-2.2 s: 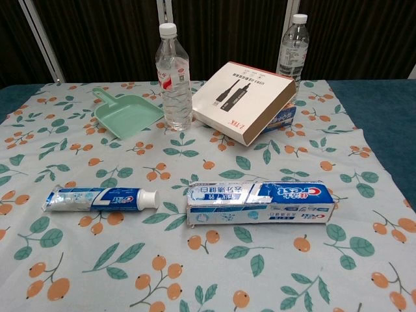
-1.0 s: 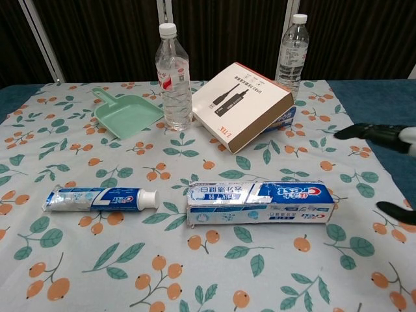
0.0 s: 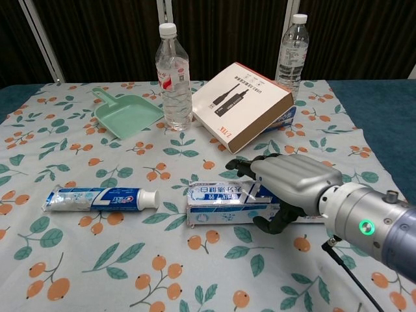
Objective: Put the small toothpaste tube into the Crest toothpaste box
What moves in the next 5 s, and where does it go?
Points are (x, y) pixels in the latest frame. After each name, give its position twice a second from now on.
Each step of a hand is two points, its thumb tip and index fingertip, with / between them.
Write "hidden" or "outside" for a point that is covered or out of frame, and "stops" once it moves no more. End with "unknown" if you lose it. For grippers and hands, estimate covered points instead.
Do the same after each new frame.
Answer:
small toothpaste tube: (101, 200) (101, 200) (101, 200) (101, 200) (101, 200) (101, 200) (99, 197) (91, 161) (80, 80) (98, 61) (129, 64)
Crest toothpaste box: (260, 203) (261, 211) (259, 200) (268, 170) (290, 152) (308, 144) (321, 140) (326, 138) (313, 144) (294, 145) (300, 137)
left robot hand: outside outside outside outside (41, 193)/(80, 156) (71, 205)/(101, 176) (78, 208)/(99, 186) (71, 168)/(83, 149) (56, 87)/(65, 66) (74, 67)/(84, 46) (103, 67)/(115, 47)
right robot hand: (254, 220)/(226, 167) (261, 224)/(244, 187) (258, 213)/(242, 174) (267, 183)/(252, 141) (287, 164)/(272, 122) (304, 155)/(289, 114) (316, 150)/(300, 109) (322, 148)/(307, 106) (309, 155)/(295, 112) (291, 156)/(278, 112) (296, 148)/(284, 104)

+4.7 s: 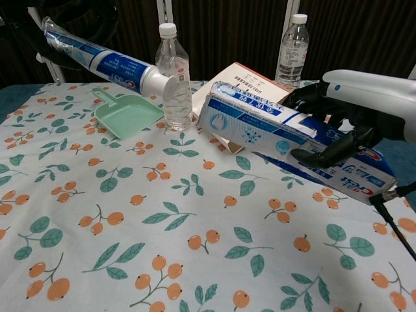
small toothpaste tube: (109, 63) (143, 65) (188, 64) (213, 53) (237, 36) hidden hidden hidden hidden hidden hidden
Crest toothpaste box: (296, 142) (303, 133) (319, 127) (319, 126) (319, 97) (335, 64) (365, 47) (384, 23) hidden hidden hidden
left robot hand: (85, 68)/(96, 47) (116, 66)/(127, 46) (159, 62)/(172, 42) (183, 51)/(195, 30) (213, 38)/(226, 15) outside outside outside (15, 102)/(47, 42) outside outside
right robot hand: (291, 153)/(278, 109) (300, 144)/(288, 100) (315, 136)/(304, 92) (316, 136)/(308, 90) (315, 107)/(320, 62) (325, 63)/(339, 16) (353, 49)/(369, 2) (367, 26)/(384, 0) outside outside outside

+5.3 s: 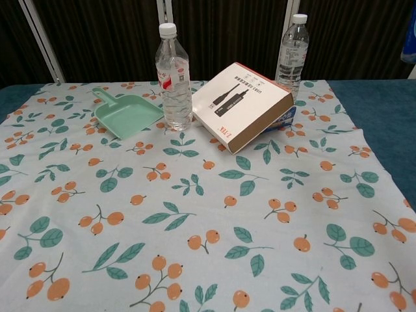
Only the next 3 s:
Crest toothpaste box: hidden (413, 78) (384, 160) (330, 222) (300, 230) (289, 234) (289, 234)
right robot hand: outside outside (350, 205)/(347, 171) (314, 214)/(310, 179) (295, 207)/(289, 165) (303, 192)/(292, 138) outside

